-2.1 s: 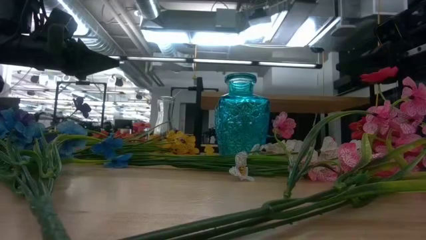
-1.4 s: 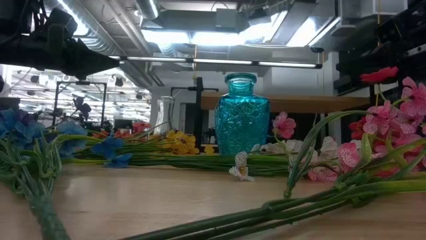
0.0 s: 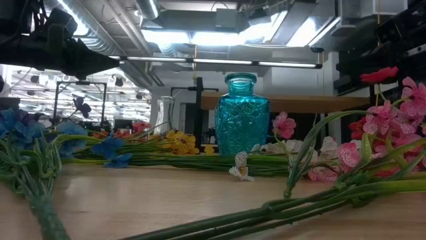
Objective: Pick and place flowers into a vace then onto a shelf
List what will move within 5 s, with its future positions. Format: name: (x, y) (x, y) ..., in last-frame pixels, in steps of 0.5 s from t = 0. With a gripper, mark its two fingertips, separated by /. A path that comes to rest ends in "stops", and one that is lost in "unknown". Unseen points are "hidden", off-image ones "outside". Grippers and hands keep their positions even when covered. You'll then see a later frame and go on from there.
robot's left gripper: (118, 64)/(118, 64) (118, 64)/(118, 64) (118, 65)/(118, 64) (118, 65)/(118, 65) (119, 54)/(119, 54) (125, 68)/(125, 68) (123, 78)/(123, 78) (111, 65)/(111, 65) (86, 80)/(86, 80) (37, 45)/(37, 45) outside

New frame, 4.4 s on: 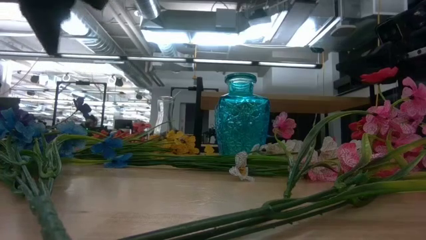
robot's left gripper: (52, 55)/(52, 55) outside outside outside outside outside outside outside outside outside outside

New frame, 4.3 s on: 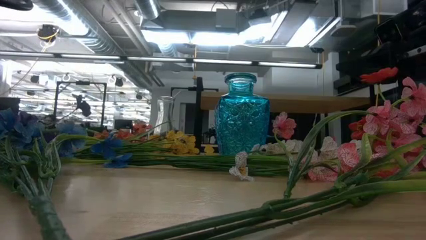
dark purple flower bunch: (30, 129) (30, 129) (30, 129) (30, 129) (26, 126) (22, 123) (19, 120) (30, 93) (48, 66) (77, 38) (109, 25)
robot's left gripper: outside outside outside outside outside outside outside outside (4, 65)/(4, 65) (56, 43)/(56, 42) (96, 20)/(96, 19)

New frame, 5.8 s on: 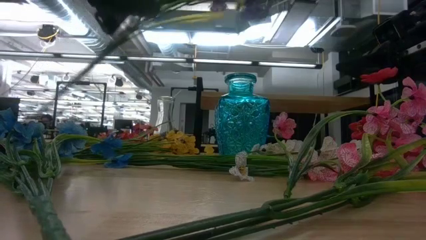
dark purple flower bunch: (153, 17) (147, 17) (152, 13) (160, 10) (165, 11) (172, 21) (172, 31) (171, 41) (171, 50) (173, 60) (176, 69)
robot's left gripper: (157, 14)/(157, 14) (149, 13)/(149, 12) (158, 12)/(158, 12) (162, 11)/(162, 11) (166, 22)/(166, 22) (174, 39)/(174, 39) (179, 50)/(179, 50) (170, 60)/(170, 60) (169, 66)/(169, 66) (165, 81)/(167, 80) (162, 84)/(164, 83)

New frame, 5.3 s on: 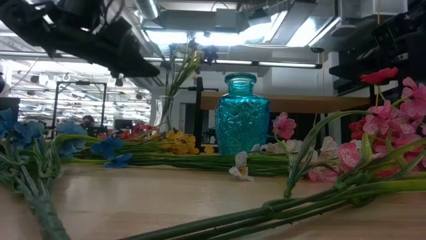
red and orange flower bunch: (103, 137) (103, 137) (103, 137) (103, 137) (103, 137) (103, 137) (103, 137) (104, 137) (102, 136) (95, 129) (92, 117)
robot's left gripper: (157, 74)/(159, 72) (143, 70)/(144, 69) (118, 73)/(120, 72) (87, 103)/(90, 104) (57, 126)/(64, 130) (46, 148)/(51, 152) (37, 160)/(43, 165) (36, 159)/(44, 164) (44, 163)/(44, 163) (32, 136)/(33, 137) (58, 118)/(59, 118)

